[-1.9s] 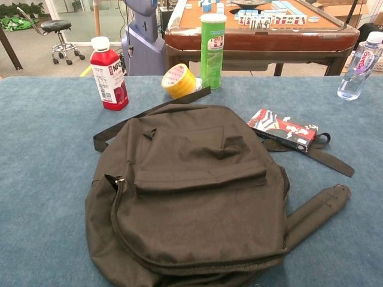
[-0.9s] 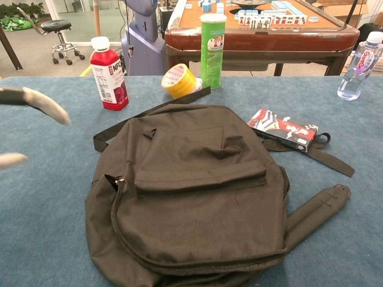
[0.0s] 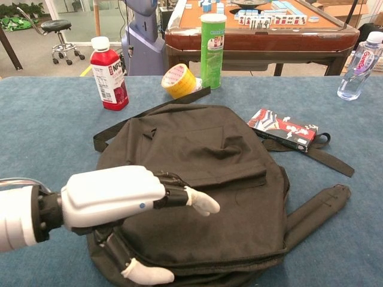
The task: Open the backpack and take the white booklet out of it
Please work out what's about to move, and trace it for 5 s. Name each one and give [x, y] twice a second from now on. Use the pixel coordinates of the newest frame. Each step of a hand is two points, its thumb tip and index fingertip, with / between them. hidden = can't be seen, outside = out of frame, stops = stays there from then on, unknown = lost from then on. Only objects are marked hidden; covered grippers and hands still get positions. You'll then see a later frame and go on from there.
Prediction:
black backpack: [187, 199] [187, 199] [187, 199] [187, 199] [189, 200] [195, 205] [195, 200] [194, 196] stops
white booklet with yellow spine: hidden hidden [203, 187] [203, 187] [204, 189] [209, 207] [211, 212] stops
left robot hand: [173, 277]/[218, 210] [193, 266]/[233, 209] [185, 211]/[206, 181] [168, 172]/[184, 163] [181, 160]/[198, 161] [205, 149]/[225, 151] [176, 117]/[190, 119] [160, 109]/[172, 111] [154, 111]/[166, 113] [150, 111]/[162, 113] [148, 111]/[160, 114]
right robot hand: outside outside outside outside outside outside [382, 173]/[367, 124] [334, 228]/[285, 183] [272, 262]/[226, 220] [241, 272]/[200, 226] [225, 271]/[187, 226]

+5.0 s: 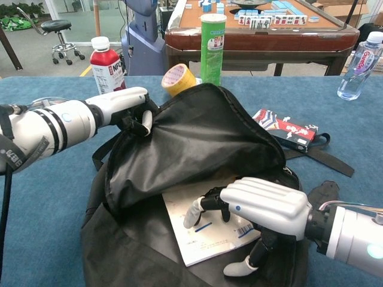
black backpack: [193, 195] [193, 195] [192, 194] [191, 193] [190, 191] [190, 190] [191, 191] [191, 199] [192, 208] [194, 210] [195, 210]
white booklet with yellow spine: [211, 212] [211, 213] [209, 206] [204, 186] [208, 171] [241, 146] [287, 89] [313, 34] [300, 50] [246, 114] [204, 189]
left robot hand: [148, 111]/[160, 114] [147, 112]/[159, 114] [143, 112]/[156, 115] [142, 111]/[155, 114] [137, 106]/[150, 109] [133, 102]/[146, 104] [137, 99]/[148, 100] [157, 97]/[161, 100] [154, 51]/[161, 74] [130, 68]/[130, 74] [123, 70]/[121, 77]
right robot hand: [225, 271]/[187, 226] [215, 268]/[180, 224] [210, 254]/[183, 217] [200, 221]/[189, 213] [203, 183]/[194, 179] [243, 77]/[231, 78] [295, 0]/[281, 0] outside outside [240, 27]/[232, 19] [239, 38]/[217, 10]

